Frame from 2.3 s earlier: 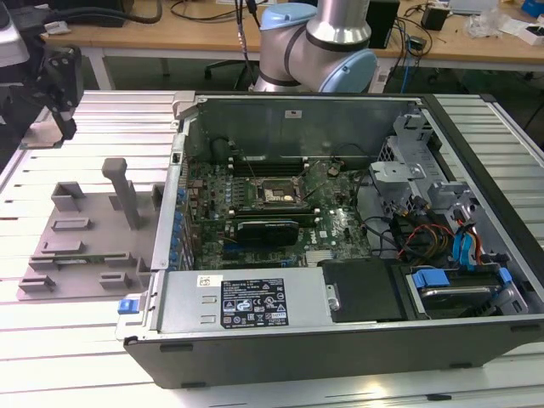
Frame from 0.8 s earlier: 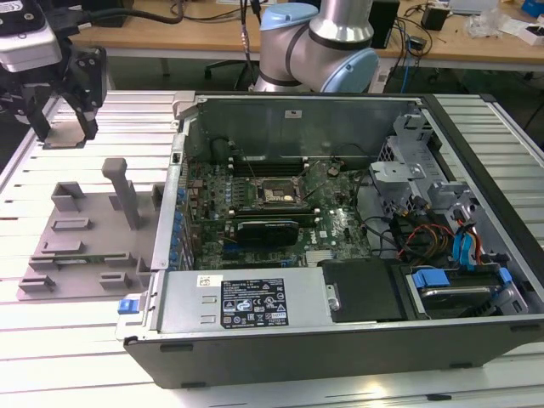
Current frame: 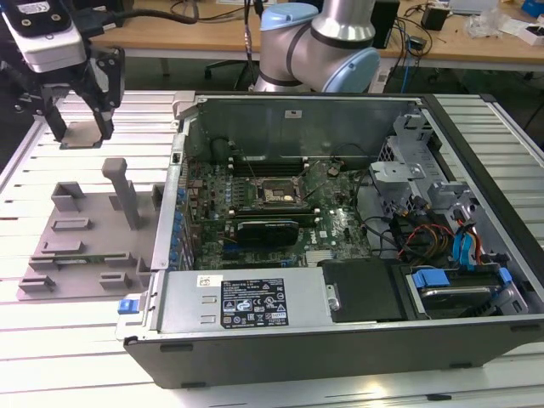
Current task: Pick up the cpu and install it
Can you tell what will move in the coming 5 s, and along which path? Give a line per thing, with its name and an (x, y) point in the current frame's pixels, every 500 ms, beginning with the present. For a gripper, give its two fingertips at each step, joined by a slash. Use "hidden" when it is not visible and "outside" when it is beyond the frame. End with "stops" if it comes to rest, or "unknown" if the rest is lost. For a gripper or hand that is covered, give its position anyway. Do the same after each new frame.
silver square CPU: (82, 134) (94, 134) (109, 134) (121, 134) (132, 134) (146, 134) (156, 134) (164, 134) (173, 134) (184, 134) (199, 133)
gripper: (114, 144)/(76, 146) (125, 144)/(87, 146) (137, 144)/(100, 146) (148, 144)/(111, 145) (161, 144)/(124, 145) (173, 144)/(137, 145) (182, 144)/(146, 145) (190, 144)/(154, 145) (198, 144)/(162, 145) (206, 143)/(171, 144) (221, 141)/(187, 142)

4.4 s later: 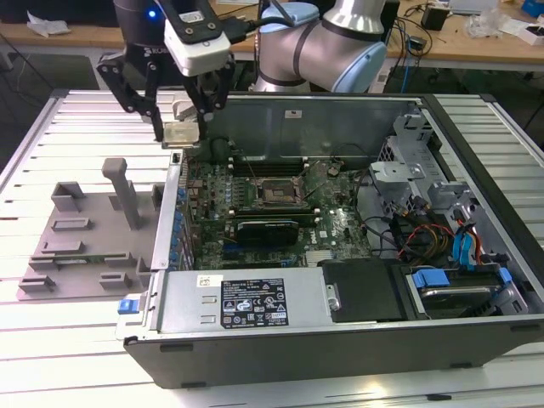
silver square CPU: (181, 134) (196, 134) (211, 133) (222, 133) (233, 134) (243, 135) (254, 135) (265, 137) (276, 138) (287, 139) (296, 140)
gripper: (204, 143)/(169, 145) (218, 141)/(184, 142) (231, 141)/(198, 142) (242, 142)/(209, 143) (253, 142)/(220, 143) (260, 143)/(228, 144) (269, 143)/(236, 144) (278, 143)/(246, 144) (292, 144)/(261, 145) (302, 146)/(270, 147) (310, 147)/(279, 148)

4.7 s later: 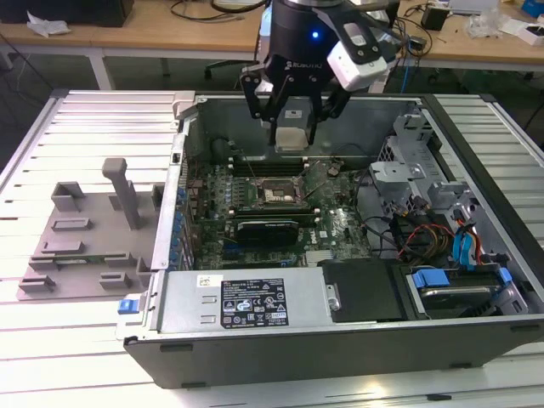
silver square CPU: (292, 139) (299, 141) (307, 142) (313, 144) (312, 148) (311, 152) (310, 156) (309, 160) (308, 164) (307, 167) (307, 169)
gripper: (305, 146)/(274, 147) (313, 148)/(282, 149) (319, 149)/(289, 150) (325, 150)/(295, 151) (326, 153)/(298, 153) (323, 156)/(295, 156) (322, 159)/(294, 160) (320, 164)/(293, 165) (319, 169)/(292, 170) (318, 173)/(291, 173) (318, 174)/(291, 175)

